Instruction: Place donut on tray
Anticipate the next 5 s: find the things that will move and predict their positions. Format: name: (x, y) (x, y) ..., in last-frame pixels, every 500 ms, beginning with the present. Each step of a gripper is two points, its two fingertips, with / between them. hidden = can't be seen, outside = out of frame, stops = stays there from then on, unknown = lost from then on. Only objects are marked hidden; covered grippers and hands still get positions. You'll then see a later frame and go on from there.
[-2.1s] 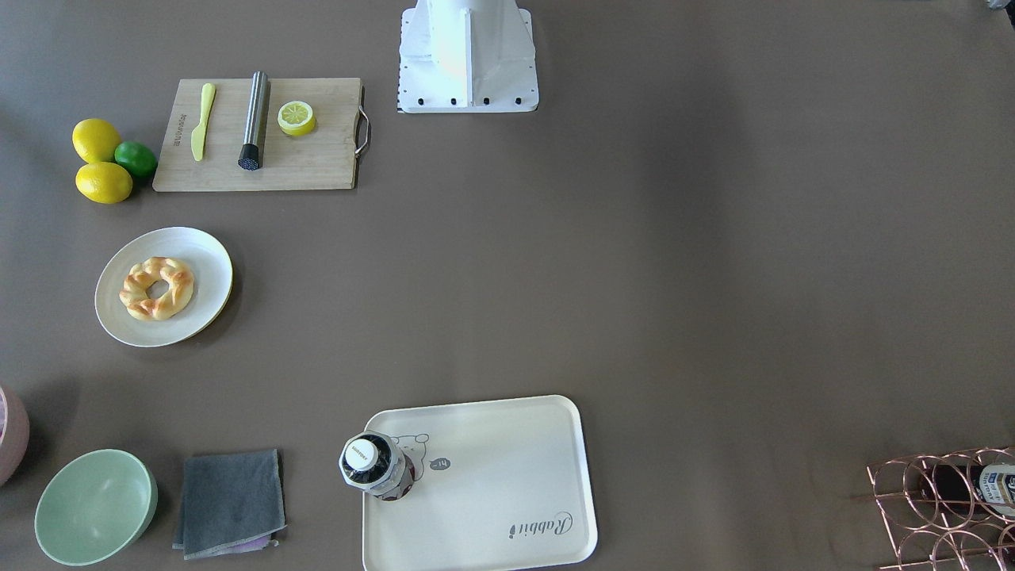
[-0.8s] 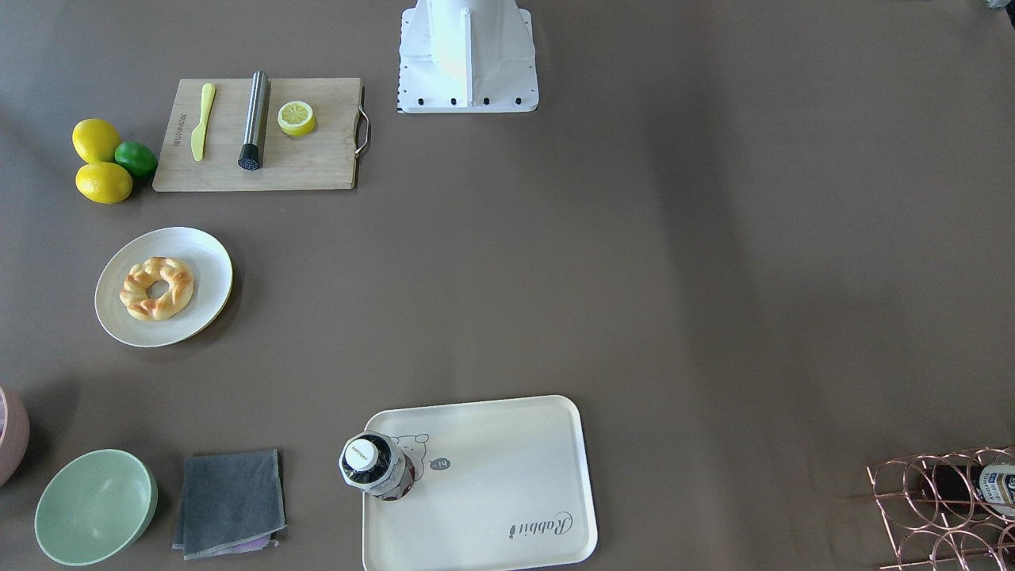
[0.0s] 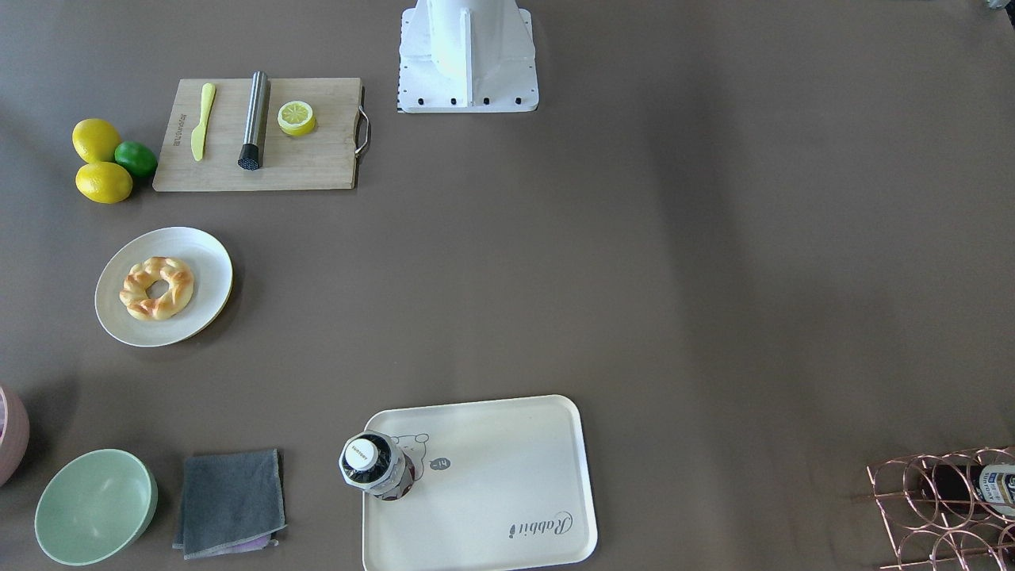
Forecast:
white round plate: (163, 287) (163, 287) (163, 287) (163, 287) (163, 292) (176, 295) (234, 286) (292, 278) (344, 259) (391, 232) (438, 205)
golden twisted donut: (157, 289) (157, 289) (157, 289) (157, 289) (157, 293) (170, 295) (226, 286) (283, 277) (334, 258) (381, 231) (428, 205)
robot's left gripper: outside outside outside outside outside outside (998, 170)/(944, 156) (840, 203)/(790, 194) (654, 205)/(603, 203) (576, 197)/(525, 196) (559, 198)/(512, 197)
robot's right gripper: outside (50, 270)/outside (94, 289)/(47, 294) (110, 294)/(68, 299) (101, 299)/(92, 299) (110, 304)/(107, 304) (145, 301)/(143, 301) (214, 274)/(212, 275) (308, 257)/(305, 257) (350, 224)/(347, 224) (382, 196)/(380, 197)

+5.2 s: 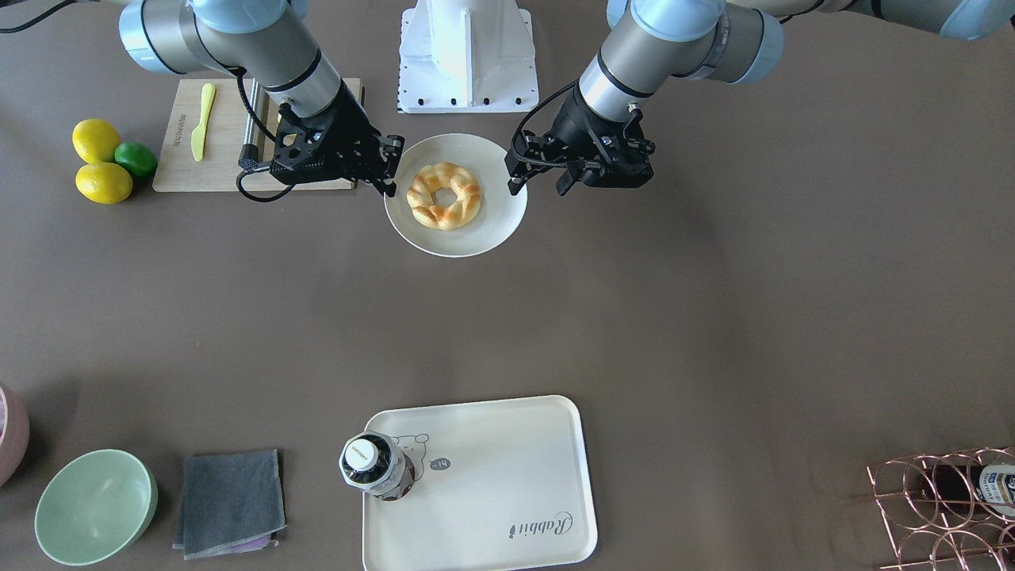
white round plate: (455, 195) (466, 189) (463, 190) (462, 195) (470, 209) (488, 294) (507, 379) (523, 456) (516, 466) (509, 476) (507, 479)
golden twisted donut: (444, 195) (453, 189) (451, 191) (445, 198) (433, 217) (453, 309) (474, 401) (491, 485) (487, 495) (483, 505) (483, 507)
robot's left gripper: (555, 197)/(510, 196) (545, 191)/(504, 190) (523, 190)/(515, 189) (520, 190)/(517, 190) (525, 200)/(522, 200) (535, 227)/(532, 227) (541, 313)/(538, 314) (561, 409)/(559, 411) (552, 432)/(550, 435) (541, 427)/(540, 430) (540, 426)/(537, 429)
robot's right gripper: (391, 193)/(388, 193) (400, 187)/(398, 187) (397, 189)/(395, 189) (395, 192)/(392, 193) (401, 195)/(370, 198) (368, 200)/(313, 202) (300, 210)/(245, 209) (214, 213)/(157, 214) (191, 216)/(133, 217) (177, 217)/(119, 217) (175, 217)/(117, 216)

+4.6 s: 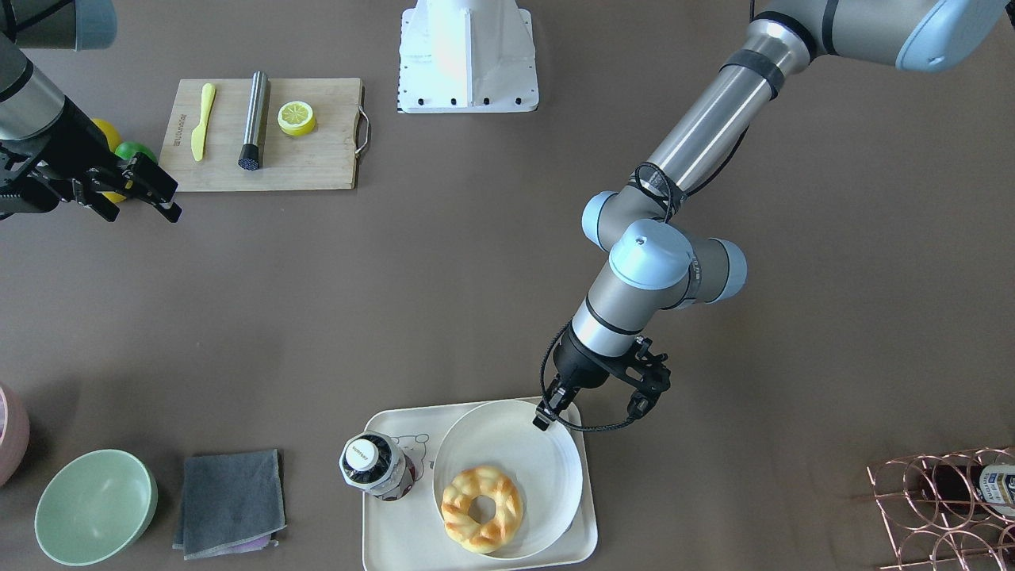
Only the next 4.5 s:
robot's left gripper: (541, 427)/(539, 430) (541, 425)/(537, 429) (557, 408)/(538, 427) (639, 329)/(614, 341) (837, 243)/(805, 241) (973, 197)/(937, 188) outside/(988, 169) outside/(996, 165) outside outside
robot's right gripper: (176, 217)/(118, 217) (173, 217)/(115, 216) (156, 218)/(97, 218) (87, 219)/(24, 222) outside outside outside outside outside outside

